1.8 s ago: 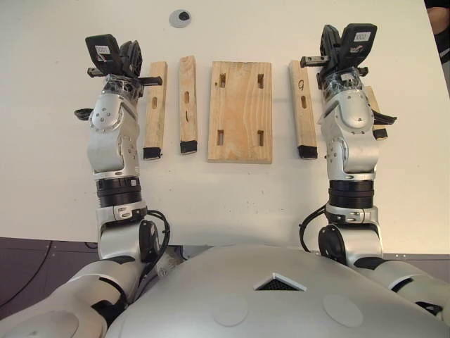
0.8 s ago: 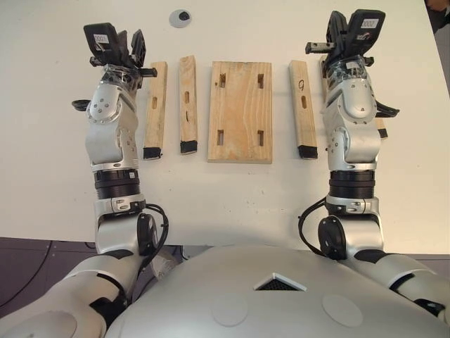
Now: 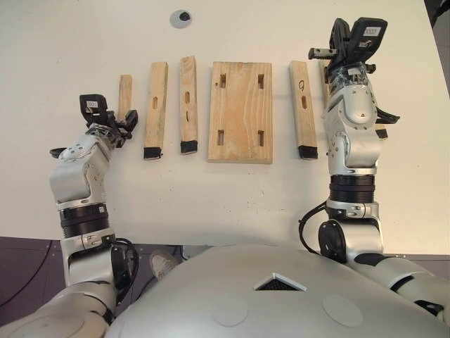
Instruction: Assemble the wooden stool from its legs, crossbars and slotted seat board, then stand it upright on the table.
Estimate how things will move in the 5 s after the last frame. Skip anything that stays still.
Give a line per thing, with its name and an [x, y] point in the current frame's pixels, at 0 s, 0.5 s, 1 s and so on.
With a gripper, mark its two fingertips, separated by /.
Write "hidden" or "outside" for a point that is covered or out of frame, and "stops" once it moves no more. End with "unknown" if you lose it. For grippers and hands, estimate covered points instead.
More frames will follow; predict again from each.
plain wooden crossbar: [123, 106] [120, 106] [190, 18] [246, 39] [245, 44] [318, 39] [375, 41] [379, 58] [381, 68] [376, 73] [373, 75]
wooden leg with black tip: [335, 104] [335, 104] [335, 104] [335, 104] [335, 104] [335, 104] [335, 104] [340, 104] [344, 104] stops
left gripper: [110, 113]/[134, 111] [111, 117]/[126, 116] [179, 19]/[198, 23] [228, 54]/[243, 64] [227, 59]/[242, 70] [177, 57]/[197, 63] [131, 59]/[151, 61] [118, 61]/[132, 61] [122, 45]/[136, 46] [126, 38]/[141, 39] [127, 41]/[142, 42]
right gripper: [337, 18]/[342, 19] [336, 26]/[340, 27] [280, 0]/[292, 0] [264, 0]/[278, 0] [266, 0]/[277, 0] [341, 2]/[352, 2] [399, 9]/[410, 11] [405, 29]/[415, 31] [407, 41]/[417, 44] [396, 47]/[410, 51] [372, 69]/[387, 72]

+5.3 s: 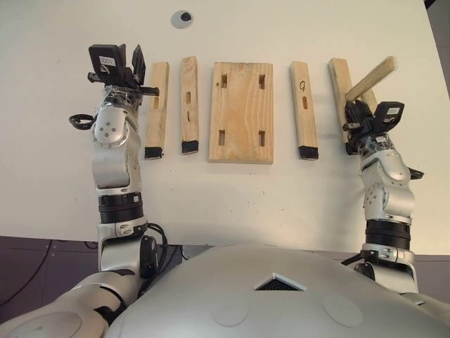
plain wooden crossbar: [371, 79] [369, 76] [367, 69] [366, 65] hidden hidden hidden [226, 34] [232, 60] [235, 65] [243, 78]
wooden leg with black tip: [347, 105] [344, 101] [341, 91] [333, 52] [321, 7] [312, 17] [300, 23] [199, 48] [182, 64] [184, 65] [191, 73]
left gripper: [124, 44]/[139, 44] [116, 38]/[132, 36] [102, 21]/[121, 16] [94, 11]/[114, 4] outside outside outside [141, 0]/[156, 0] [155, 0]/[172, 6] [166, 2]/[180, 7] [183, 10]/[192, 26]
right gripper: [348, 101]/[360, 101] [337, 105]/[355, 102] [335, 108]/[355, 105] [325, 66]/[344, 64] [306, 0]/[321, 0] [297, 12]/[312, 5] [297, 44]/[311, 18] [311, 35]/[326, 26] [337, 19]/[345, 17] [344, 15]/[350, 14] [343, 22]/[349, 21]

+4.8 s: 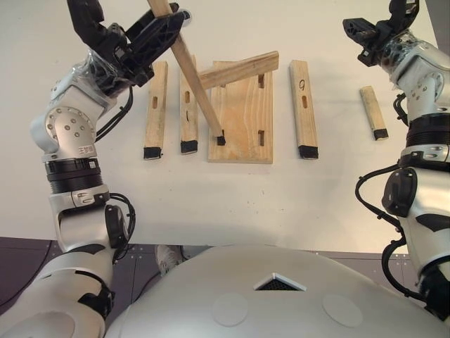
slotted wooden seat board: [240, 112] [240, 112] [244, 90] [245, 80] [244, 79] [248, 78] [247, 82] [245, 87] [243, 91] stops
plain wooden crossbar: [239, 70] [248, 89] [250, 69] [256, 63] [264, 66] [264, 70] [258, 77] [252, 83] [246, 89] stops
wooden leg with black tip: [188, 69] [197, 79] [197, 73] [204, 65] [216, 55] [217, 65] [209, 68] [202, 71] [194, 74] stops
left gripper: [176, 4]/[186, 13] [193, 18]/[200, 46] [189, 28]/[199, 56] [202, 26]/[212, 56] [221, 21]/[228, 51] [219, 33]/[226, 63] [206, 53]/[218, 79] [194, 73]/[210, 94] [181, 93]/[202, 109] [171, 99]/[188, 94] [172, 111]/[191, 109]
right gripper: [343, 20]/[349, 19] [342, 25]/[348, 24] [343, 28]/[349, 27] [341, 33]/[347, 32] [336, 45]/[342, 45] [339, 47]/[345, 46] [339, 51]/[345, 50] [339, 55]/[345, 54] [340, 59]/[345, 58] [343, 58]/[348, 56] [341, 61]/[346, 60]

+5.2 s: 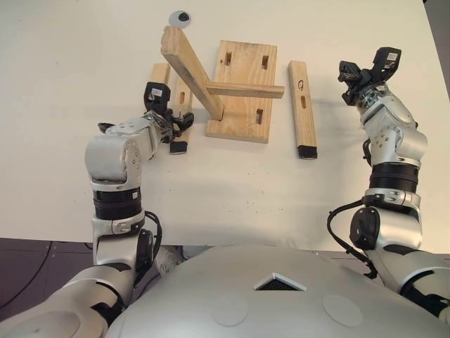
wooden leg marked 1: [182, 104] [176, 94] hidden hidden [258, 2] [258, 4] [267, 7] [276, 10] [274, 10] [310, 46] [307, 58]
left gripper: [173, 116]/[192, 115] [162, 110]/[181, 112] outside outside outside [265, 0]/[272, 0] [270, 0]/[278, 0] [275, 0]/[284, 0] outside outside outside
right gripper: [340, 63]/[345, 61] [342, 60]/[347, 47] outside outside outside outside outside outside outside [328, 0]/[339, 0] [317, 9]/[328, 5]

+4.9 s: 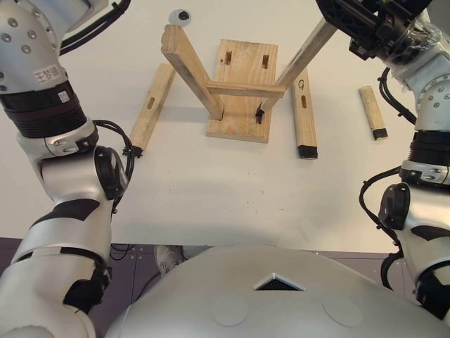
slotted wooden seat board: [243, 91] [240, 92] [229, 92] [228, 92] [228, 92] [229, 91] [233, 87] [237, 83] [236, 81] [233, 81] [227, 84]
plain wooden crossbar: [246, 89] [243, 90] [226, 91] [223, 91] [221, 91] [223, 89] [232, 83] [241, 78] [239, 75] [238, 76] [236, 77]
wooden leg with black tip: [194, 74] [188, 75] [171, 75] [170, 75] [169, 74] [171, 72] [180, 68] [189, 65] [186, 63] [187, 65] [184, 69]
wooden leg marked 1: [304, 56] [318, 66] [298, 72] [293, 73] [287, 73] [287, 71] [294, 65] [301, 59] [298, 56] [296, 58] [292, 61]
right gripper: [316, 0]/[329, 0] [320, 45]/[324, 23] [295, 68]/[296, 39] [286, 72]/[288, 43] [277, 76]/[281, 46] [276, 75]/[280, 46] [286, 69]/[289, 40] [295, 62]/[298, 35] [293, 59]/[294, 32] [294, 63]/[294, 35] [292, 70]/[290, 42]

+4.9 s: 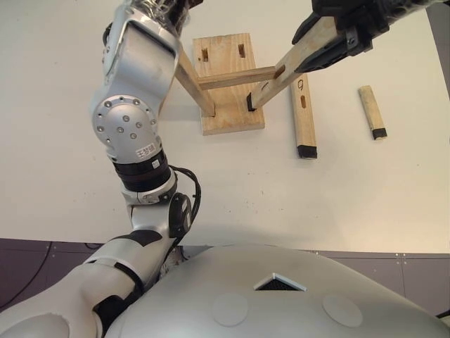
slotted wooden seat board: [228, 84] [224, 84] [224, 84] [221, 87] [221, 84] [221, 84] [268, 108] [293, 89] [286, 90] [285, 90] [264, 97]
plain wooden crossbar: [237, 77] [232, 77] [233, 77] [225, 82] [221, 79] [218, 79] [244, 91] [276, 56] [264, 57] [264, 58] [226, 60]
wooden leg with black tip: [185, 69] [180, 70] [180, 70] [174, 72] [169, 68] [166, 67] [214, 55] [253, 30] [243, 31] [242, 31] [214, 34]
wooden leg marked 1: [294, 62] [286, 58] [283, 56] [268, 66] [268, 62] [266, 63] [271, 110] [308, 72] [294, 74] [294, 74] [240, 84]
wooden leg marked 9: [303, 109] [303, 109] [303, 109] [303, 109] [303, 109] [303, 109] [333, 119] stops
short crossbar with black tip: [373, 113] [373, 113] [373, 113] [373, 113] [373, 113] hidden [383, 121] hidden hidden [383, 121] [383, 121]
left gripper: outside outside outside outside outside [155, 46]/[162, 48] [175, 50]/[181, 54] [200, 119]/[204, 124] [225, 122]/[230, 127] [227, 105]/[232, 110] [225, 104]/[230, 109]
right gripper: [295, 71]/[292, 43] [283, 66]/[281, 39] [280, 67]/[276, 40] [255, 84]/[249, 54] outside [287, 14]/[293, 11] [233, 55]/[238, 50] [281, 11]/[287, 8] [291, 8]/[297, 8] [322, 49]/[325, 45] [312, 80]/[316, 76]

